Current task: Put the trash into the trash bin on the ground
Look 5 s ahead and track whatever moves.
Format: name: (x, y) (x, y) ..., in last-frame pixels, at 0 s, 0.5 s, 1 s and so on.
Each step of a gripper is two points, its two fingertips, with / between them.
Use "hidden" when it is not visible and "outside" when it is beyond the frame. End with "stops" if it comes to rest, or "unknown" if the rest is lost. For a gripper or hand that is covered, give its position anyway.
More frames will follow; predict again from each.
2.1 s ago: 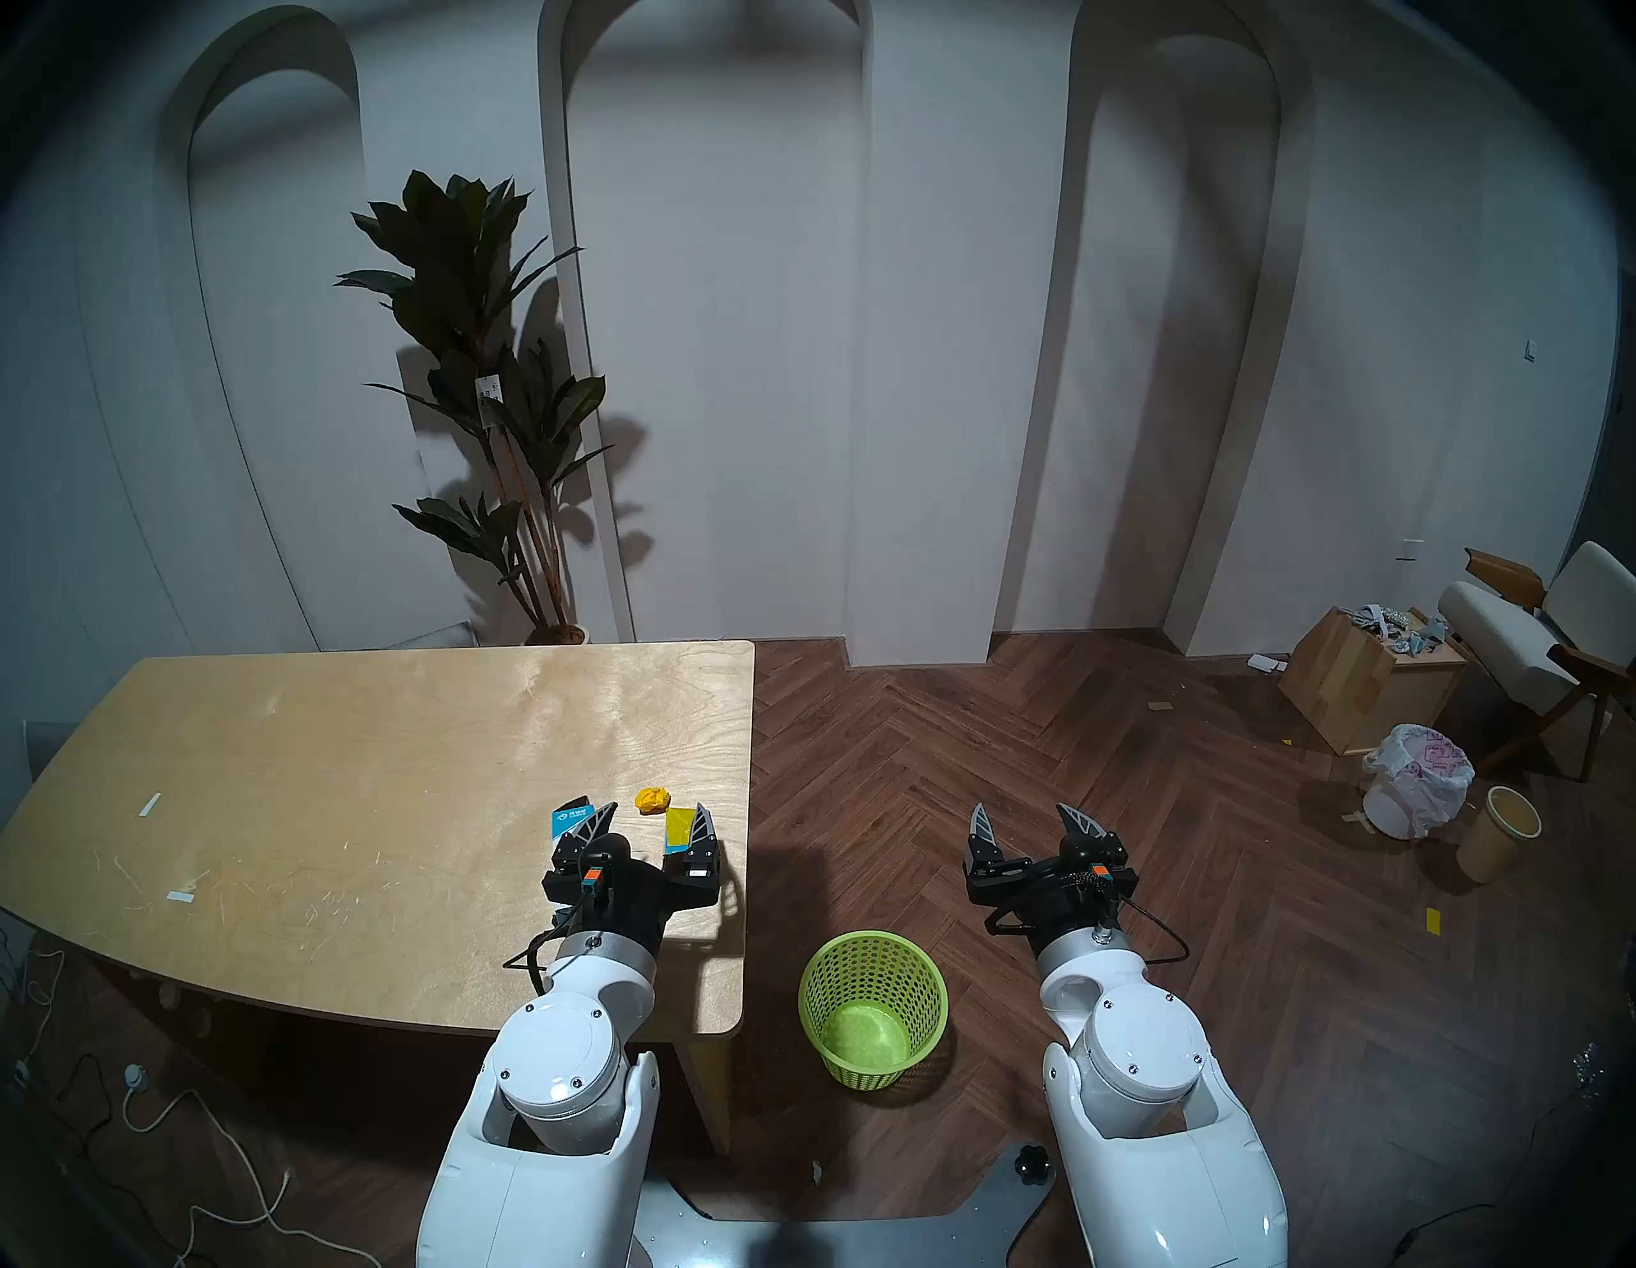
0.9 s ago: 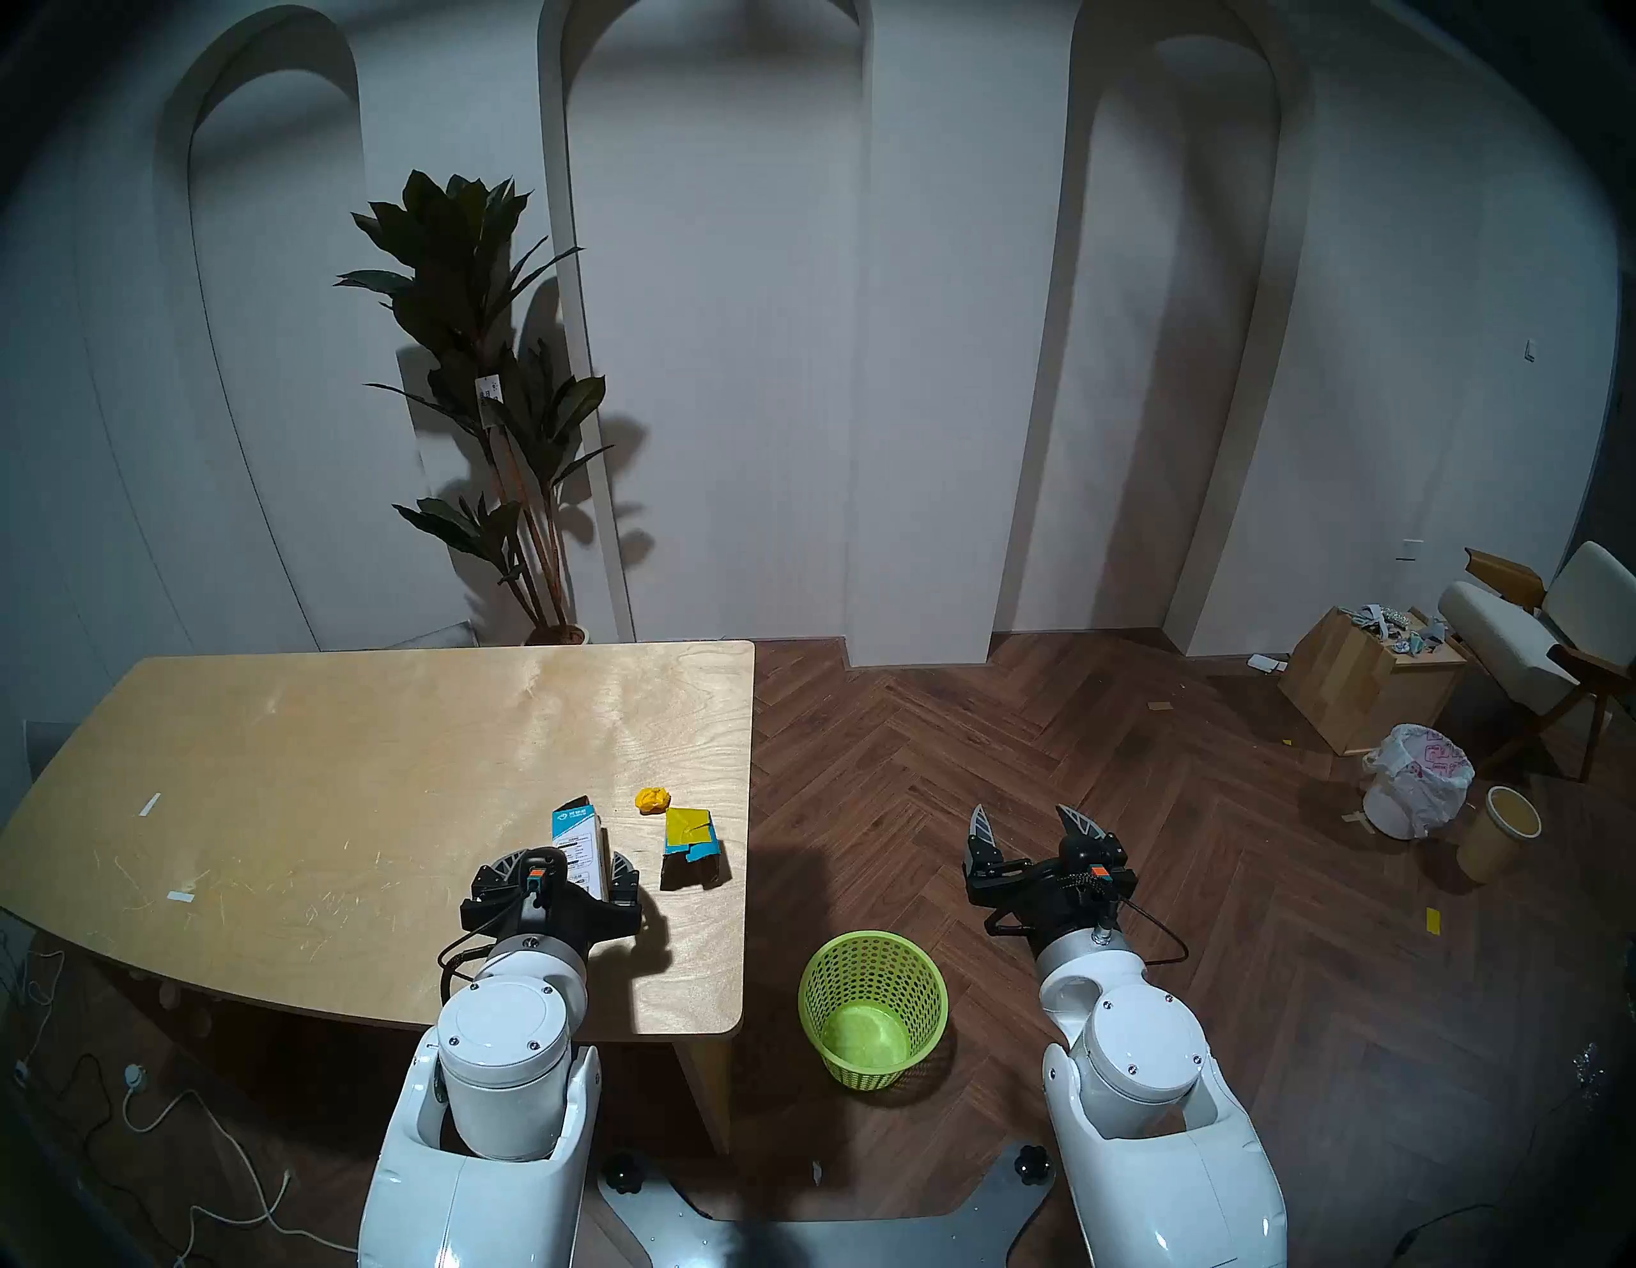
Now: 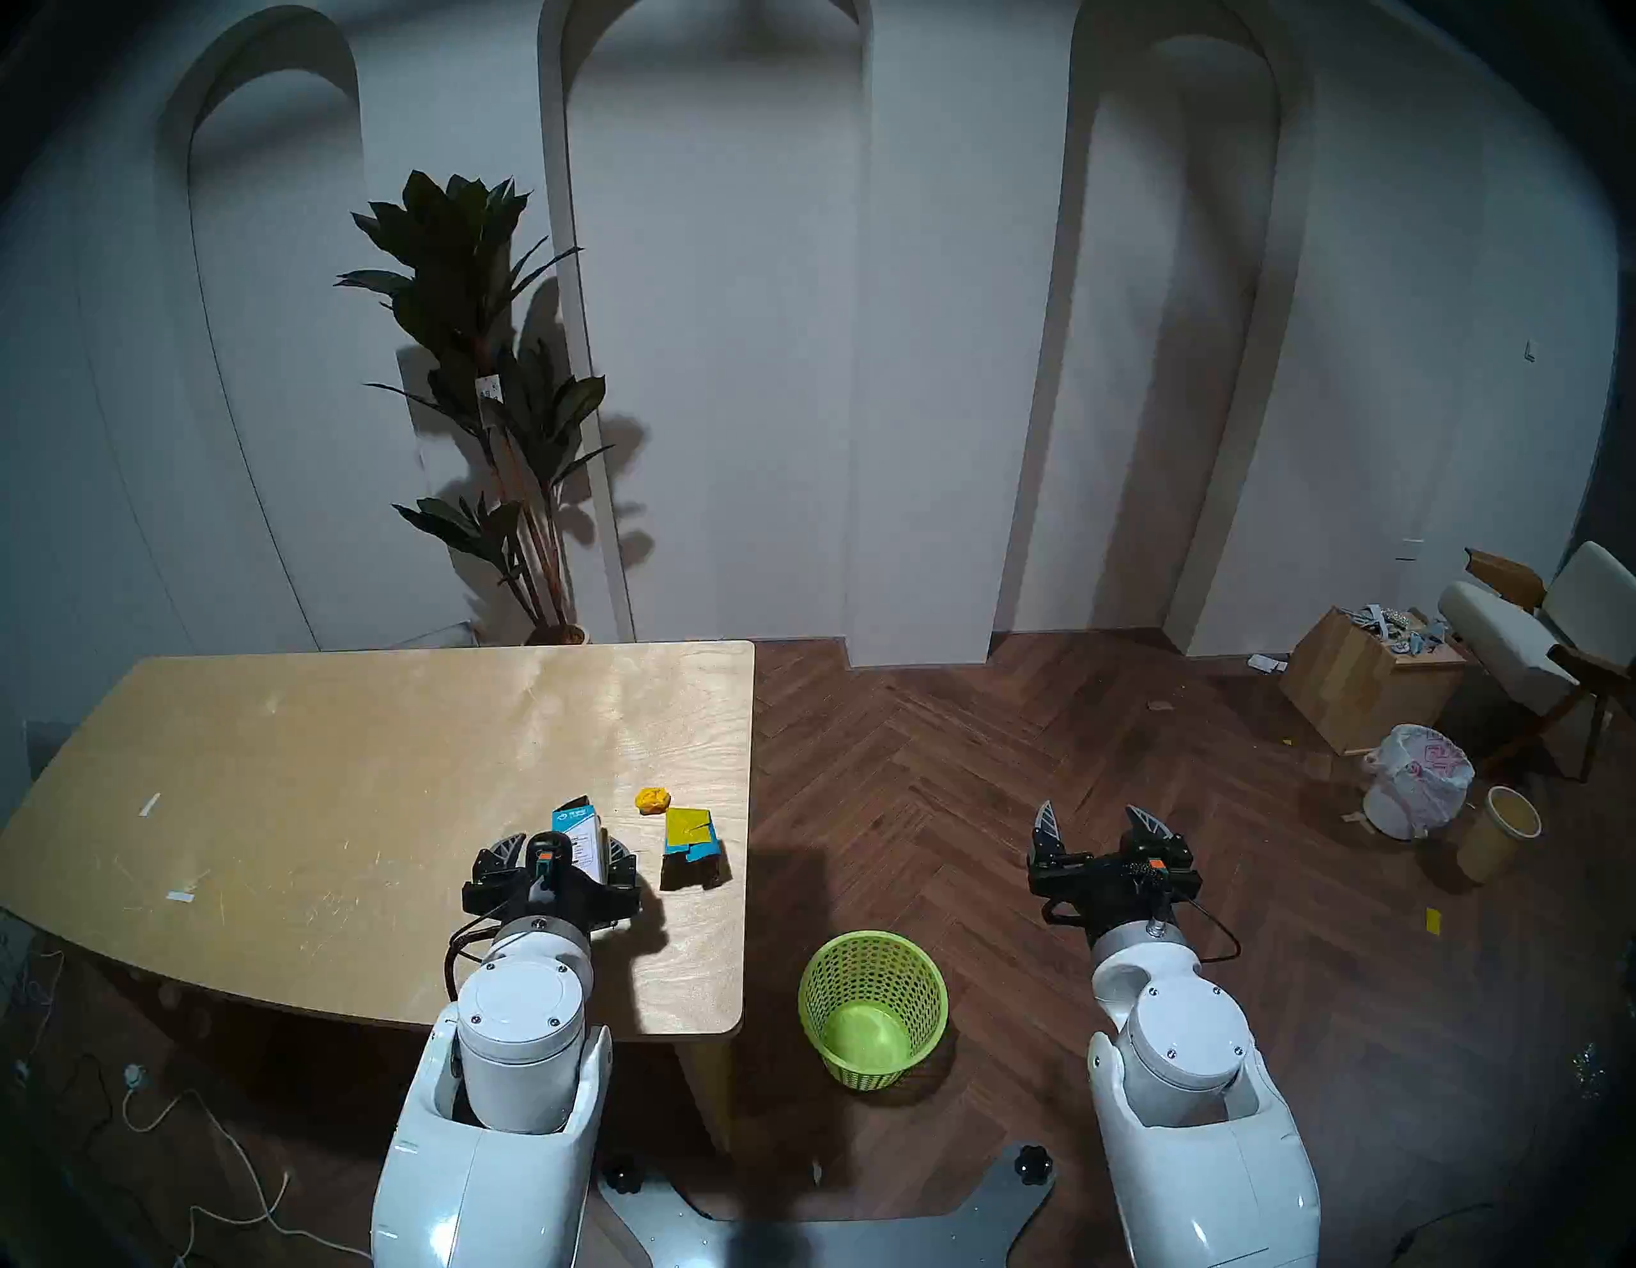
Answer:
blue and white carton: (580, 846) (580, 846) (580, 830) (590, 739) (721, 683) (818, 710) (858, 718) (868, 730) (882, 742) (883, 758) (873, 773)
robot's left gripper: (518, 842)/(599, 845) (527, 862)/(604, 864) (555, 849)/(594, 850) (559, 754)/(599, 758) (690, 690)/(728, 699) (791, 710)/(826, 722) (833, 721)/(865, 734) (840, 730)/(870, 742) (860, 736)/(891, 748) (849, 766)/(880, 778) (841, 780)/(872, 792)
robot's right gripper: (1117, 805)/(1040, 802) (1119, 805)/(1043, 800) (1115, 805)/(1037, 800) (1161, 808)/(1083, 799) (1245, 828)/(1167, 815) (1258, 836)/(1180, 821) stops

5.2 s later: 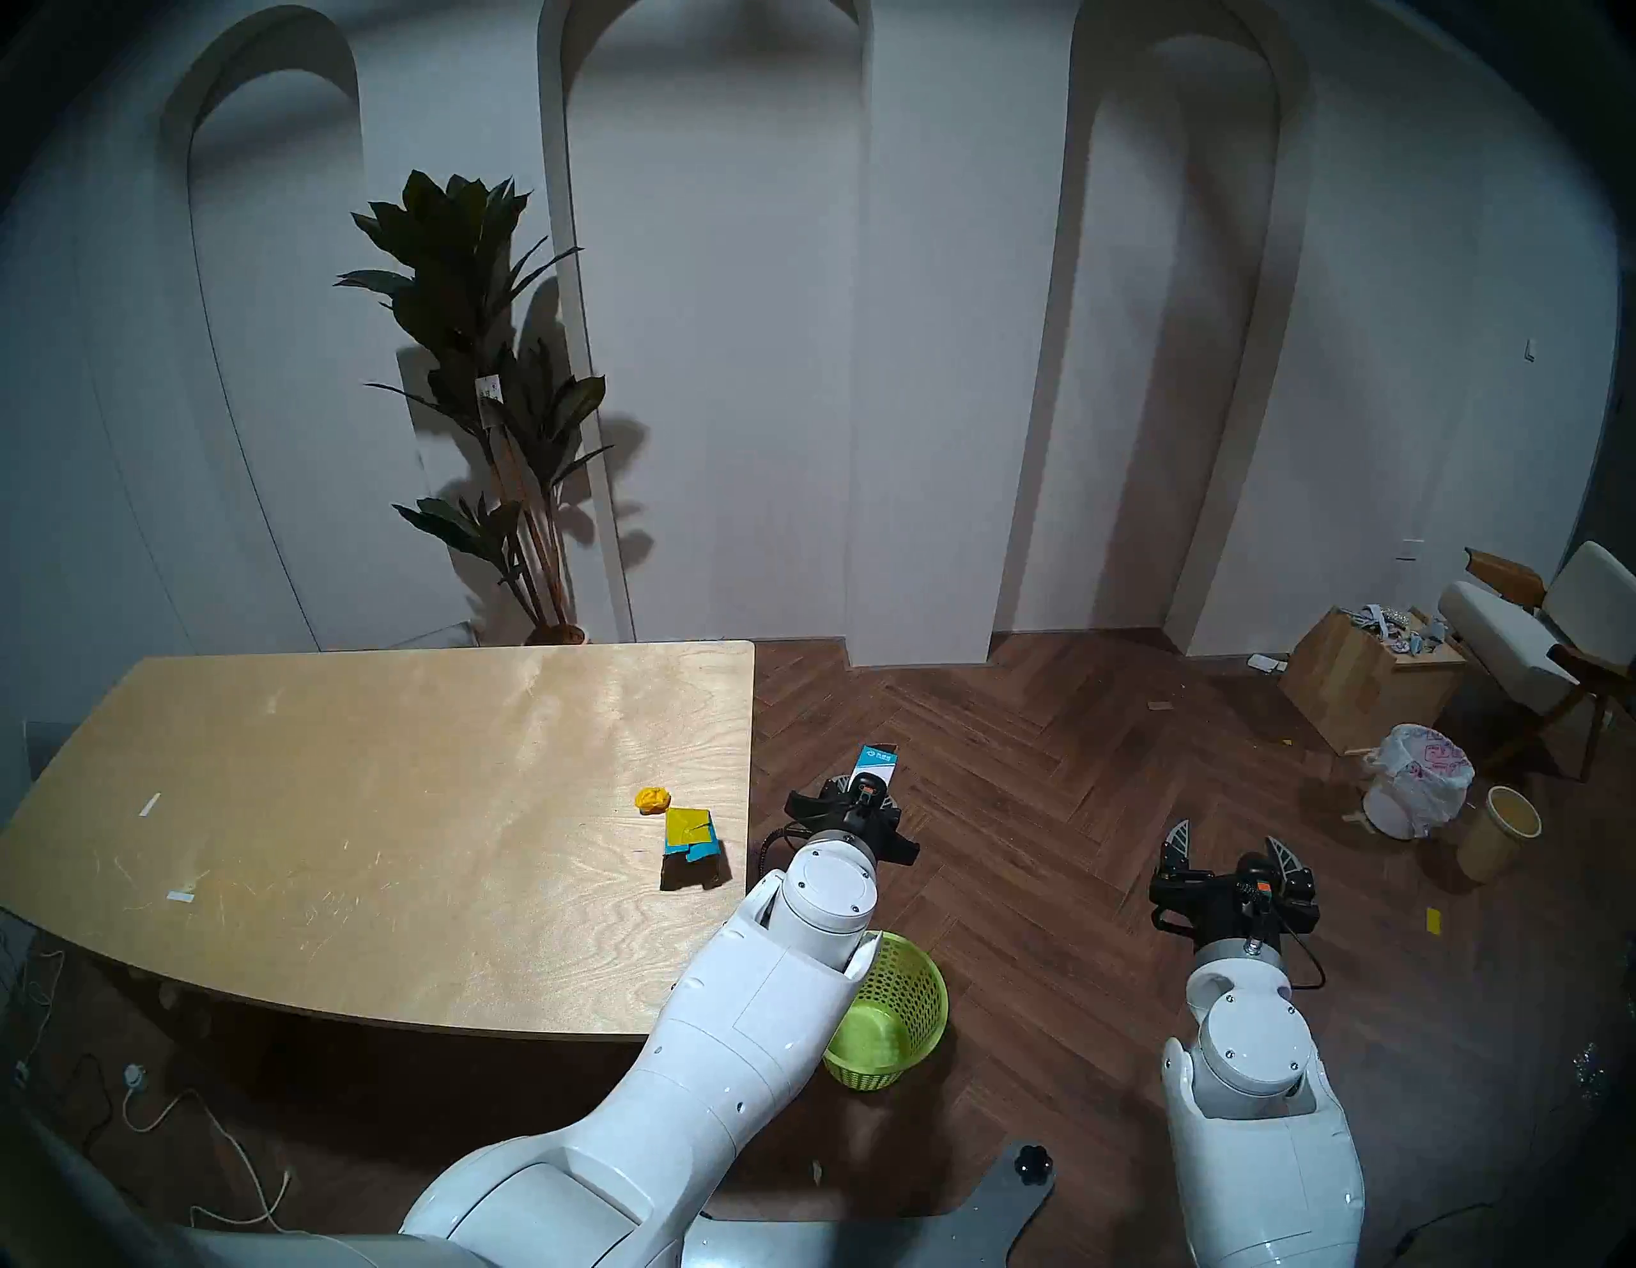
blue and white carton: (869, 780) (872, 774) (876, 770) (882, 774) (880, 786) (871, 890) (863, 1032) stops
robot's left gripper: (845, 782)/(876, 795) (850, 780)/(879, 792) (850, 771)/(880, 782) (861, 782)/(892, 792) (851, 803)/(885, 814) (856, 800)/(886, 810) (841, 798)/(903, 818) (842, 757)/(906, 776) (782, 665)/(851, 679) (611, 600)/(686, 603) (445, 589)/(530, 583)
robot's right gripper: (1257, 832)/(1179, 818) (1257, 832)/(1178, 818) (1257, 832)/(1178, 818) (1257, 832)/(1178, 819) (1257, 832)/(1178, 819) (1257, 832)/(1178, 818) (1257, 832)/(1179, 819) (1257, 832)/(1178, 819) (1250, 832)/(1171, 820) (1088, 789)/(1013, 787) (929, 756)/(855, 772)

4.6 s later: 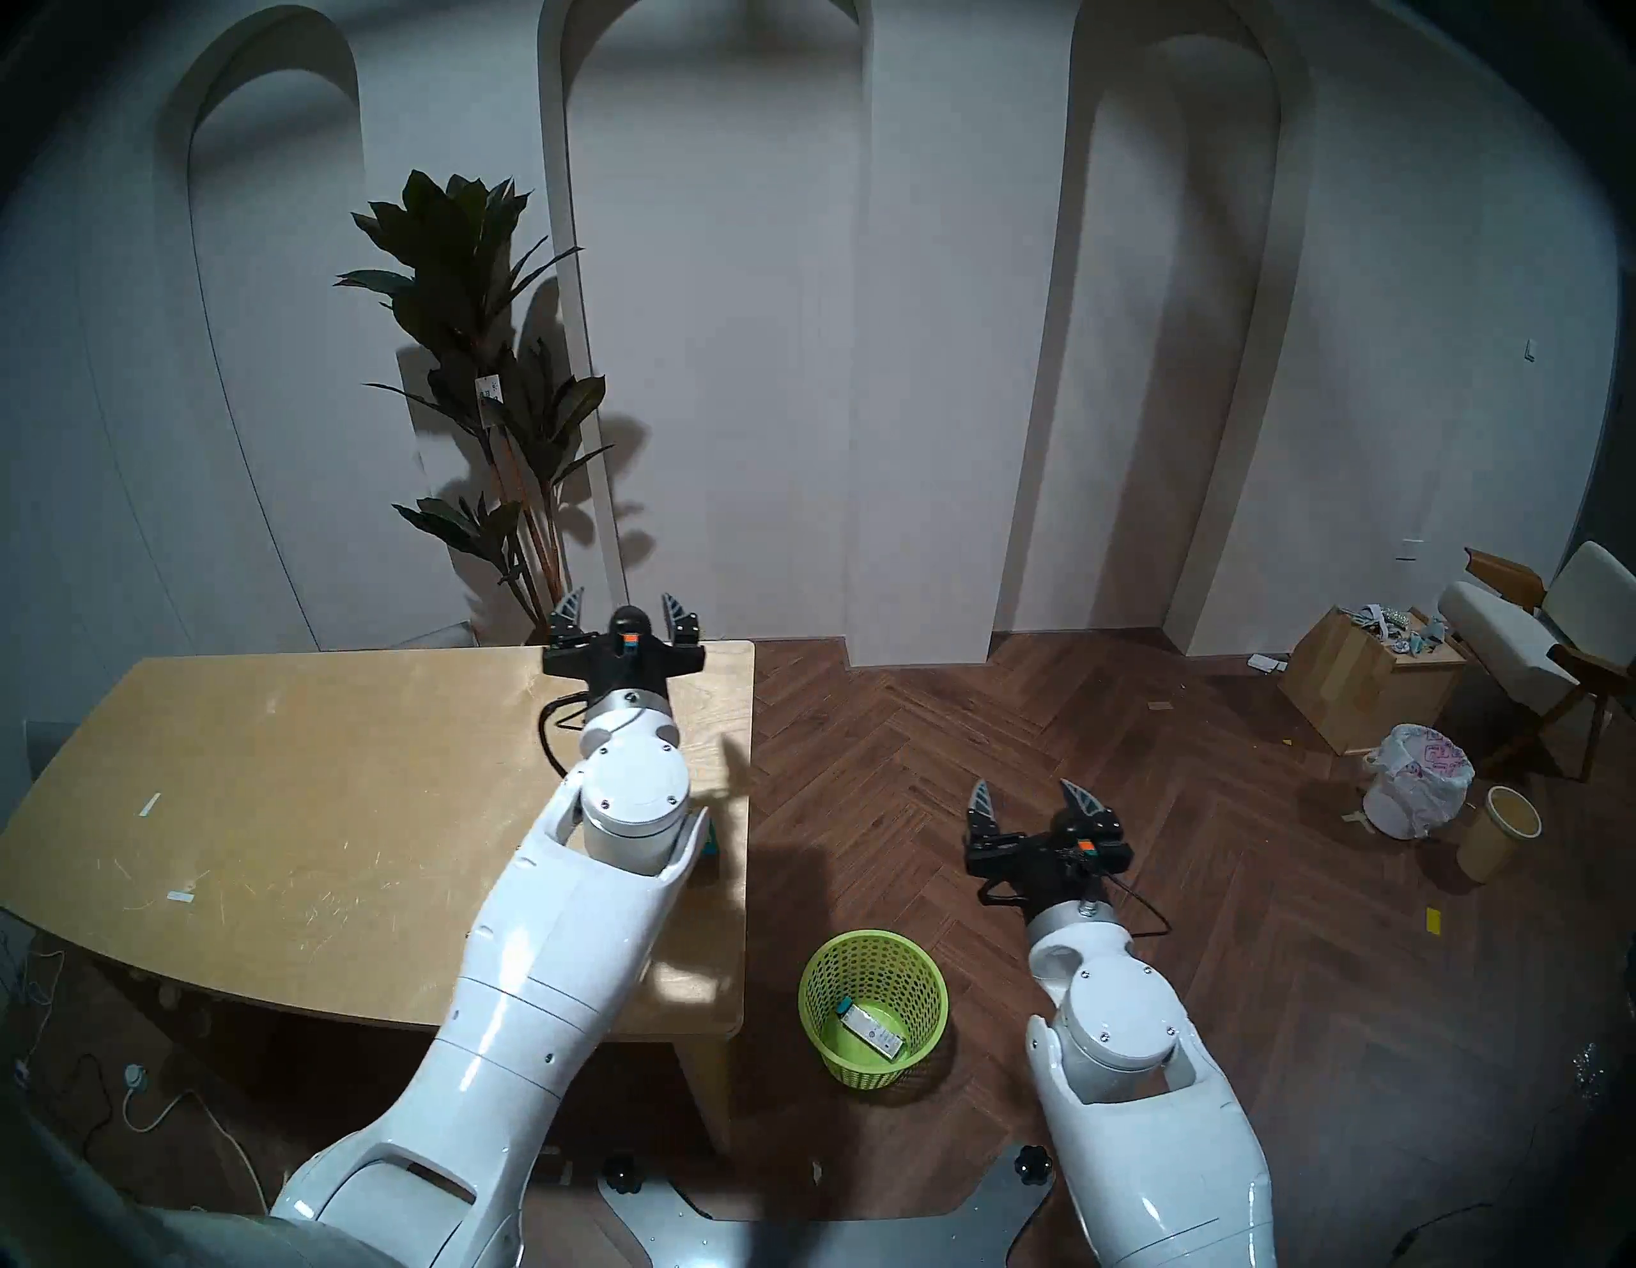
yellow, blue and brown carton: (690, 844) (690, 844) (690, 844) (690, 844) (687, 842) (680, 839) (666, 822) (694, 773) (770, 740) (822, 762) (855, 776)
robot's left gripper: (572, 593)/(649, 594) (410, 594)/(496, 586) (330, 643)/(422, 631) (320, 686)/(416, 674) (314, 723)/(411, 716) (316, 746)/(411, 742) stops
robot's right gripper: (1049, 779)/(974, 781) (894, 754)/(819, 775) (766, 786)/(691, 826) (727, 822)/(654, 862) (708, 846)/(637, 877) (701, 838)/(629, 860) (671, 839)/(632, 850) (662, 781)/(659, 782) (775, 745)/(773, 745) (837, 777)/(835, 777) (847, 790)/(845, 790)

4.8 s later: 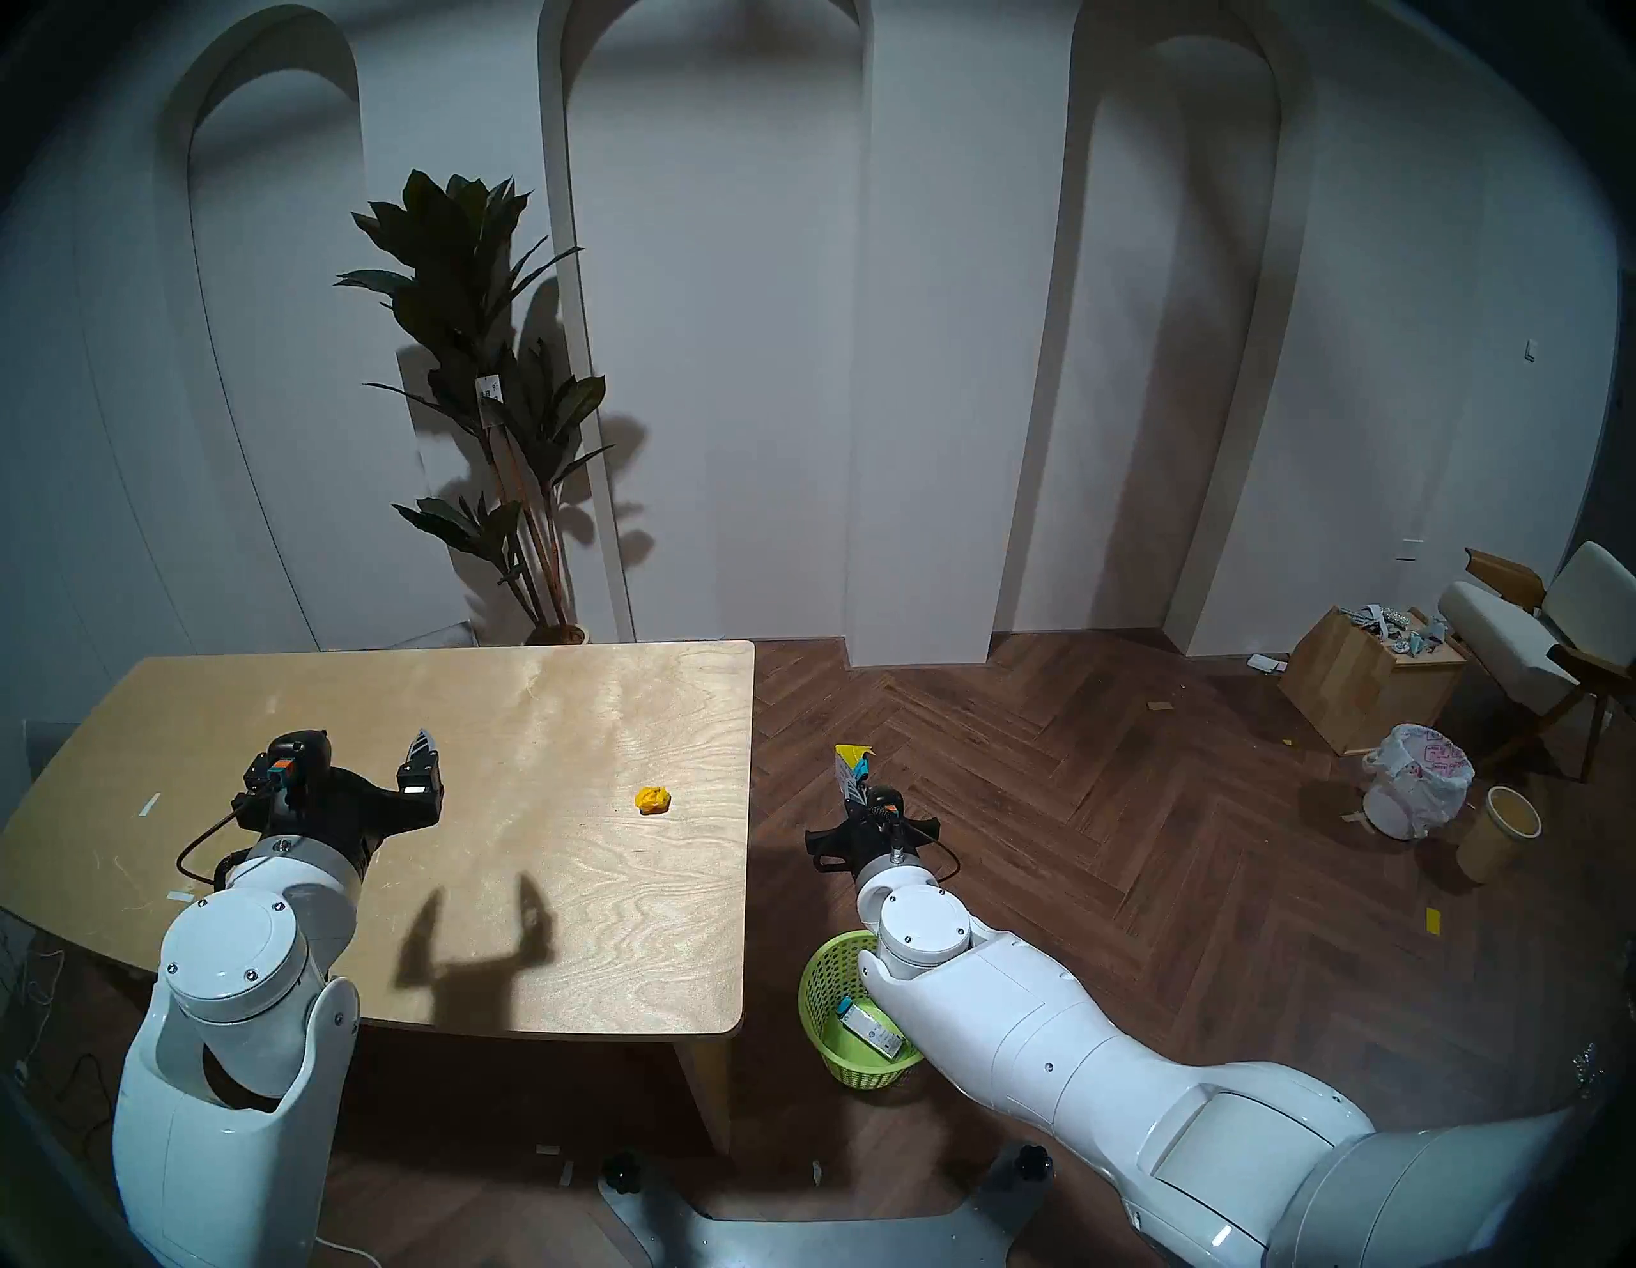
yellow, blue and brown carton: (854, 775) (857, 778) (860, 781) (862, 839) (862, 933) (862, 1027) (862, 1046) stops
robot's left gripper: (314, 741)/(410, 739) (313, 741)/(409, 739) (313, 740)/(409, 739) (313, 740)/(409, 739) (313, 740)/(409, 738) (313, 740)/(409, 738) (362, 737)/(456, 737) (489, 741)/(575, 746) (548, 773)/(625, 780) (587, 772)/(659, 778) (602, 771)/(670, 775)
robot's right gripper: (843, 785)/(841, 785) (846, 790)/(844, 791) (843, 786)/(841, 786) (864, 804)/(855, 805) (878, 806)/(849, 808) (889, 805)/(837, 807) (965, 762)/(901, 761) (1130, 751)/(1063, 741) (1239, 749)/(1167, 737) (1268, 752)/(1192, 741) (1295, 765)/(1216, 754)

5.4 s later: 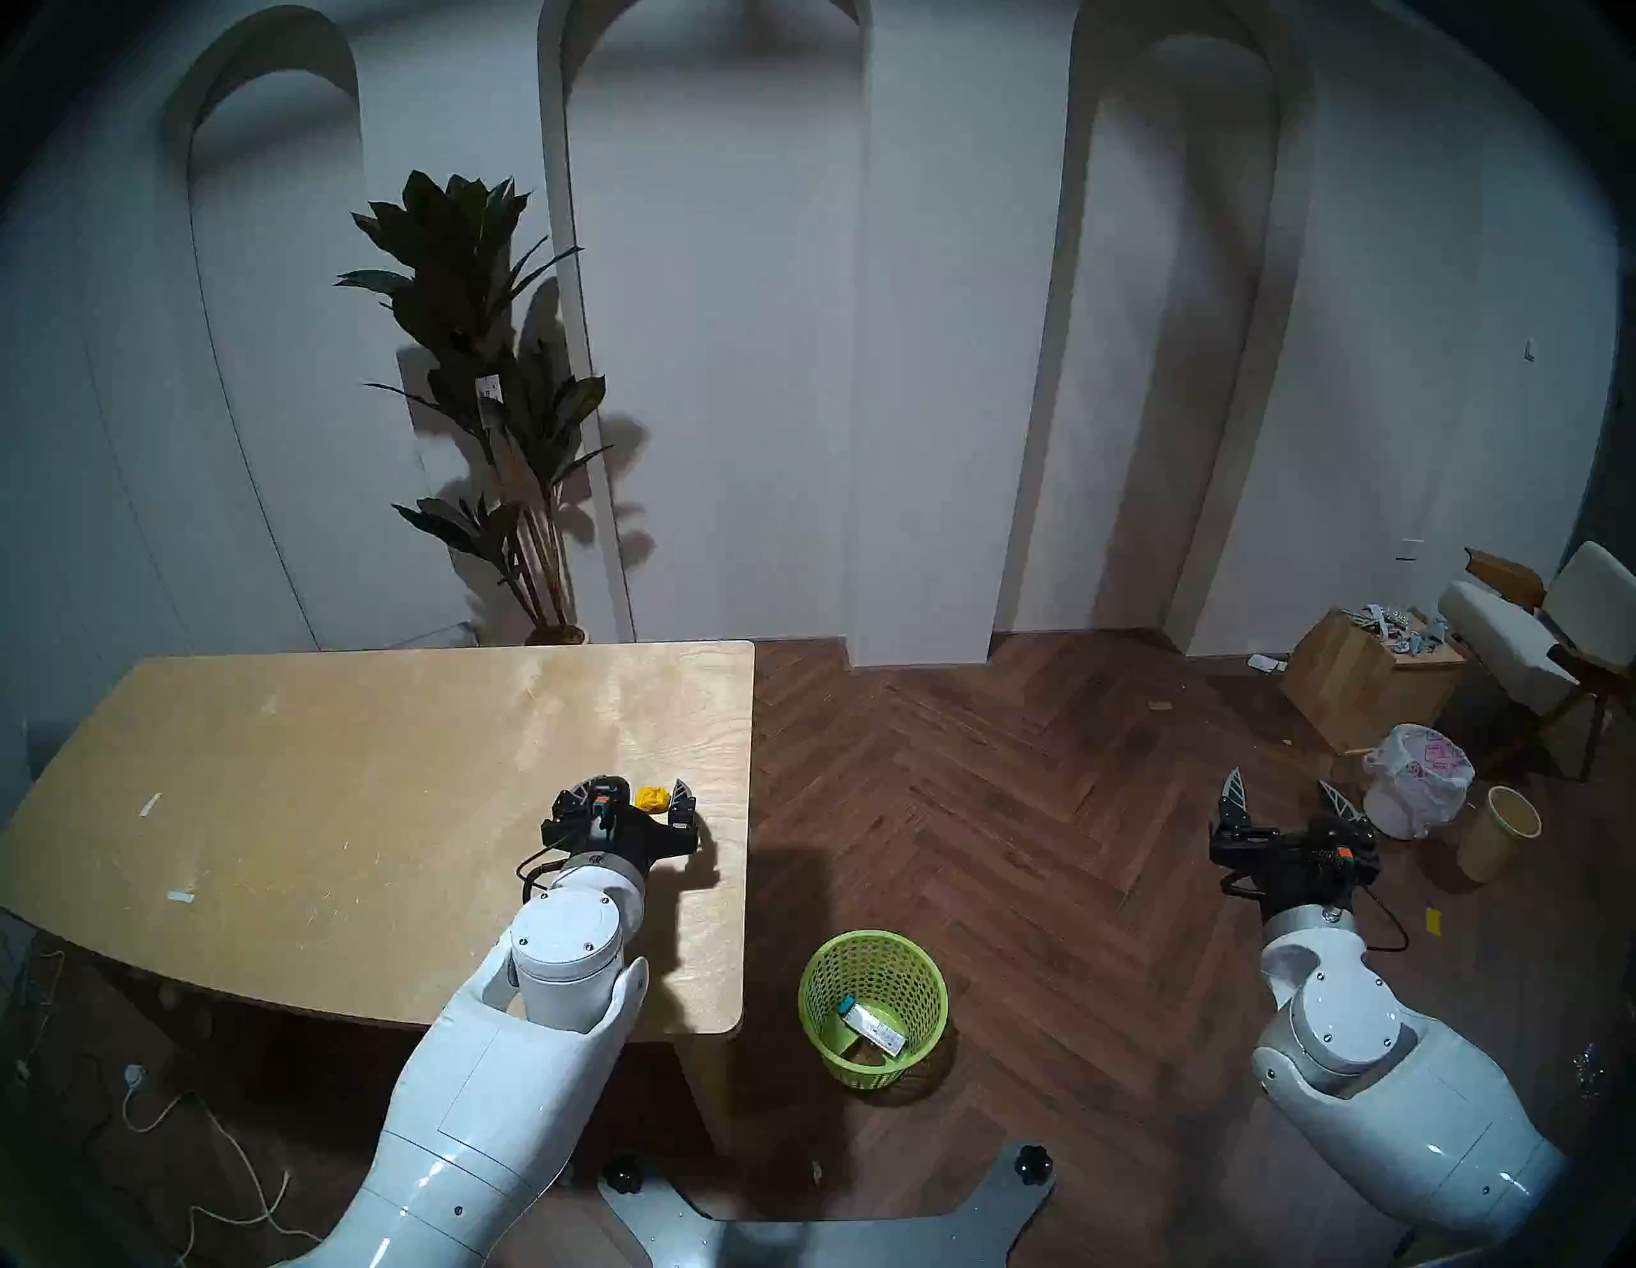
crumpled yellow wrapper: (652, 800) (652, 800) (652, 800) (650, 799) (639, 795) (679, 768) (743, 743) (829, 739) (871, 754) stops
robot's left gripper: (598, 783)/(667, 786) (607, 791)/(675, 796) (605, 790)/(672, 795) (608, 789)/(675, 792) (618, 797)/(656, 796) (647, 790)/(661, 791) (739, 734)/(748, 736) (826, 743)/(834, 745) (866, 757)/(874, 759) stops

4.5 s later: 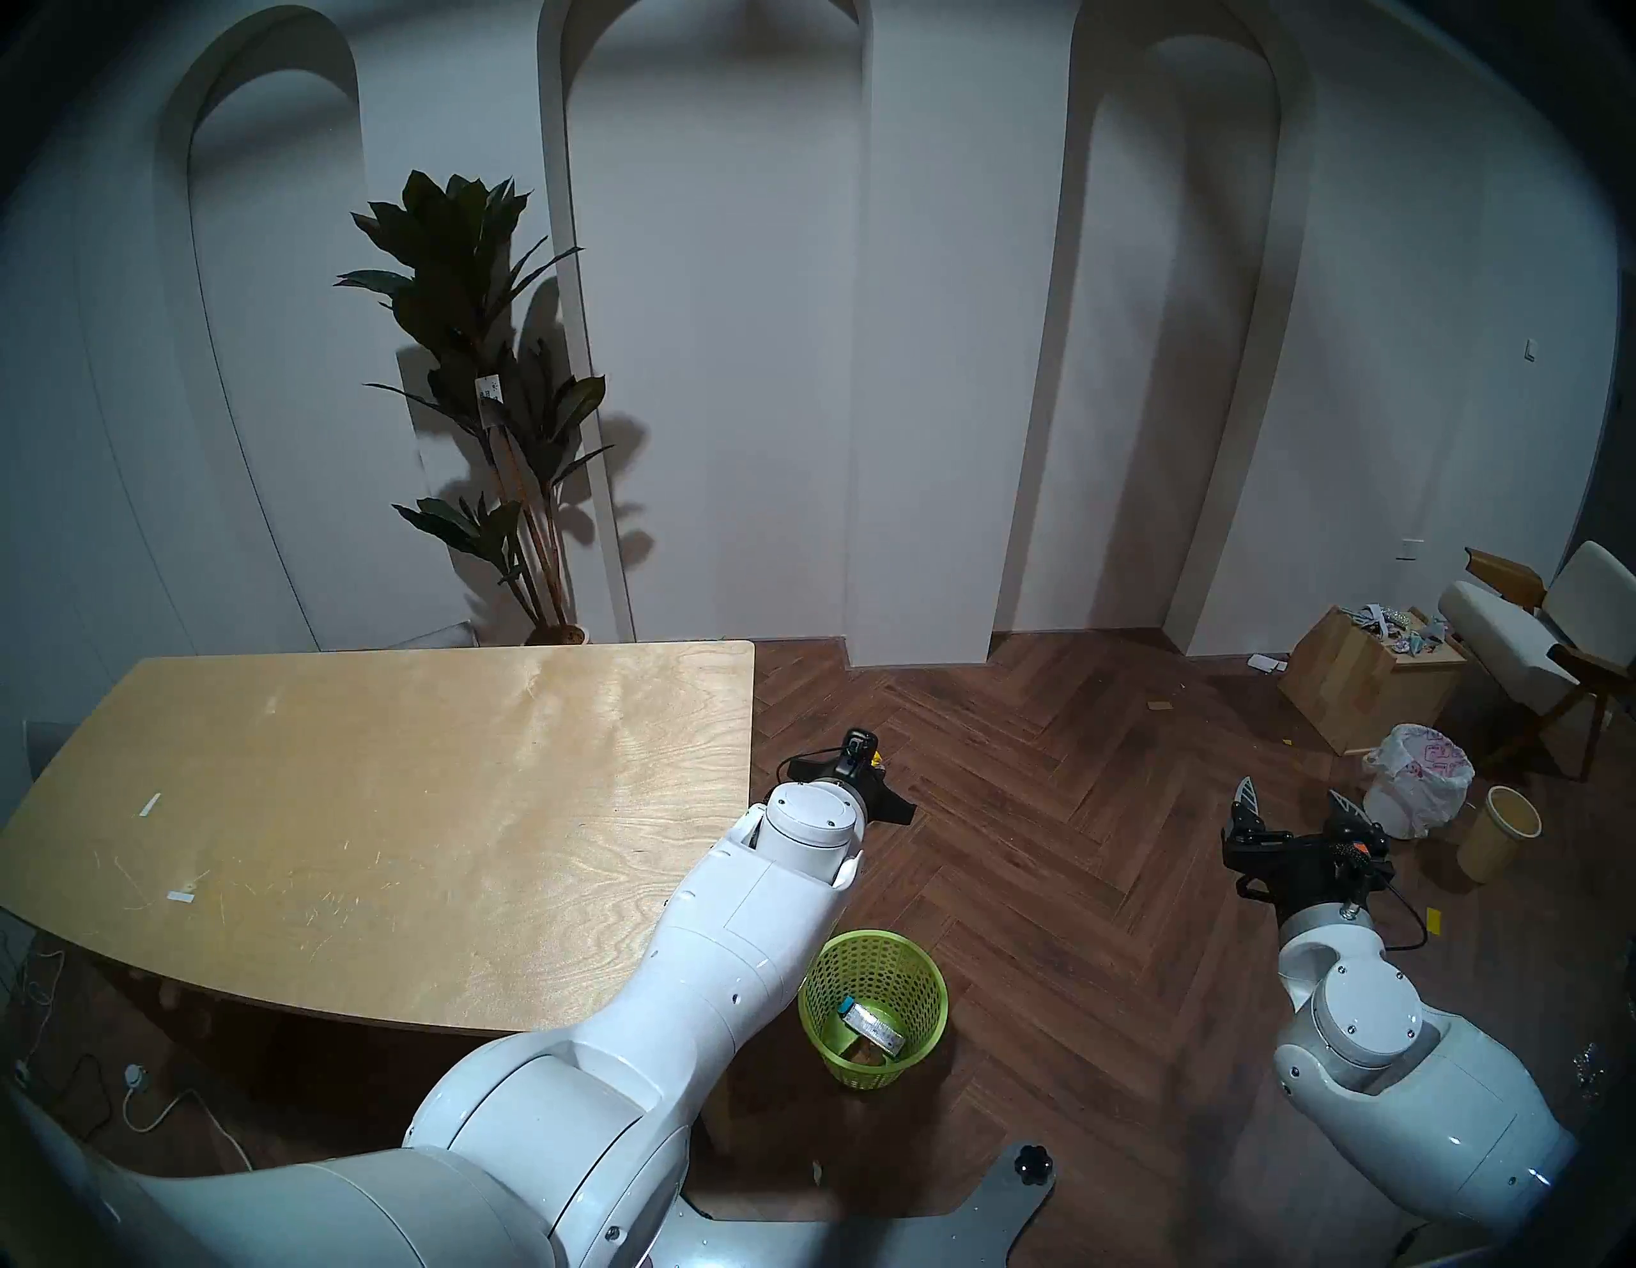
crumpled yellow wrapper: (874, 759) (877, 764) (877, 770) (870, 782) (875, 784) (869, 888) (845, 1037) stops
robot's left gripper: (861, 763)/(868, 766) (869, 758)/(874, 761) (868, 766)/(873, 768) (862, 779)/(868, 781) (858, 778)/(872, 784) (836, 769)/(891, 794) (839, 771)/(894, 796) (840, 686)/(900, 709) (756, 627)/(820, 644) (670, 623)/(737, 636) (622, 627)/(694, 639)
robot's right gripper: (1317, 787)/(1237, 775) (1317, 786)/(1237, 775) (1317, 786)/(1237, 774) (1317, 786)/(1238, 774) (1317, 786)/(1238, 774) (1317, 786)/(1238, 774) (1317, 786)/(1238, 774) (1312, 786)/(1233, 775) (1218, 762)/(1140, 757) (1161, 715)/(1084, 714) (1125, 705)/(1051, 705)

